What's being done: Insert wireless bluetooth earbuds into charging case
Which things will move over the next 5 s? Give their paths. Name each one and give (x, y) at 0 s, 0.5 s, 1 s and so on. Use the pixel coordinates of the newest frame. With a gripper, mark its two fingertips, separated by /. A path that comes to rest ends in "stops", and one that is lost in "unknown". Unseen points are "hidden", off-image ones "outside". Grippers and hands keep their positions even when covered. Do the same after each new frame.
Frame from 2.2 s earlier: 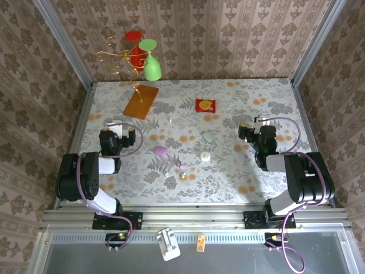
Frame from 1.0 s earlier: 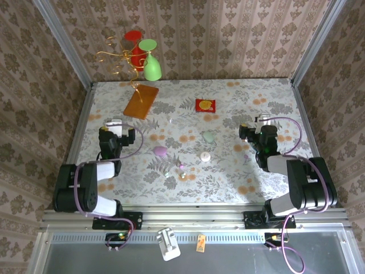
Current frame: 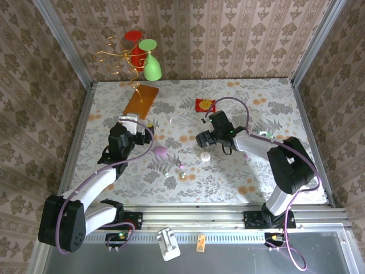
mint green charging case: hidden hidden hidden hidden (194, 127) (192, 131) (190, 135) stops
left gripper: (128, 122)/(151, 124) (129, 123)/(152, 125) (131, 123)/(154, 126) (149, 120)/(168, 128) (182, 121)/(191, 137) (185, 125)/(191, 139) (188, 129)/(192, 141) stops
right gripper: (201, 140)/(213, 130) (204, 141)/(212, 132) (206, 140)/(211, 133) (202, 136)/(207, 128) (193, 132)/(199, 124) (192, 135)/(198, 127) (192, 139)/(197, 130) stops

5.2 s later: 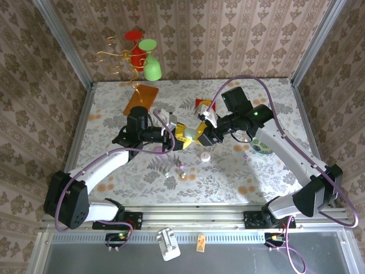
mint green charging case: (190, 134) (190, 134) (190, 133) (191, 133) (192, 135) (191, 135) (185, 124) (173, 121) (167, 118) stops
left gripper: (189, 129)/(192, 140) (189, 129)/(192, 140) (189, 129)/(193, 139) (189, 128)/(193, 139) (189, 130)/(192, 141) (188, 131)/(192, 142) (181, 122)/(186, 132) (169, 119)/(176, 128) (163, 116)/(171, 126) stops
right gripper: (193, 139)/(197, 130) (193, 139)/(197, 130) (193, 139)/(197, 130) (193, 139)/(197, 129) (195, 130)/(199, 120) (195, 131)/(201, 116) (202, 122)/(213, 111) (198, 150)/(209, 139) (185, 172)/(194, 161) (181, 175)/(190, 165) (177, 178)/(186, 168)

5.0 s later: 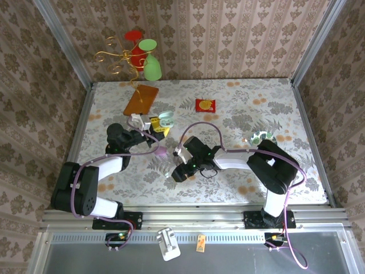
right gripper: (177, 178)/(186, 168) (181, 180)/(187, 172) (179, 179)/(185, 172) (179, 180)/(185, 173) (179, 180)/(185, 173) (181, 180)/(185, 174) (181, 180)/(185, 174) (180, 180)/(184, 174) (181, 180)/(184, 175) (182, 180)/(185, 175) (199, 172)/(202, 168)

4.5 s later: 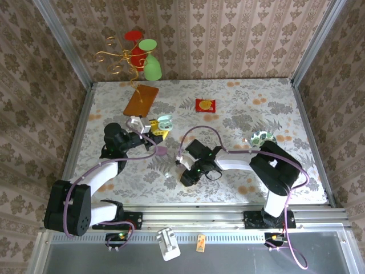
right gripper: (182, 180)/(185, 175) (199, 172)/(202, 168) (209, 169)/(212, 165) (205, 174)/(209, 168) (210, 167)/(215, 160) (208, 168)/(213, 163) (207, 168)/(212, 163) (207, 169)/(211, 164) (207, 169)/(211, 165) (207, 170)/(210, 166) (208, 167)/(211, 164)

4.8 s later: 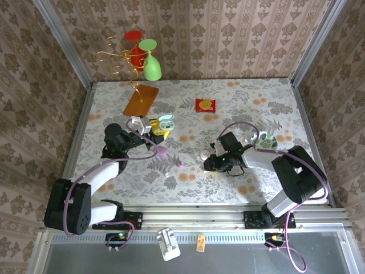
mint green charging case: (167, 123) (167, 123) (167, 124) (167, 124) (167, 124) (168, 124) (170, 126) (172, 128) (180, 129) (186, 131) (189, 133)
left gripper: (163, 121)/(170, 130) (163, 121)/(170, 131) (163, 121)/(170, 131) (163, 122)/(170, 131) (164, 122)/(171, 132) (164, 122)/(171, 132) (166, 124)/(173, 133) (168, 125)/(175, 135) (176, 126)/(182, 137) (184, 129)/(189, 139) (187, 130)/(192, 140)
right gripper: (207, 170)/(210, 166) (211, 163)/(213, 160) (214, 157)/(216, 153) (217, 151)/(219, 148) (217, 149)/(219, 145) (213, 146)/(214, 142) (211, 144)/(213, 141) (210, 143)/(212, 140) (203, 140)/(205, 137) (196, 137)/(198, 134) (192, 135)/(194, 132)

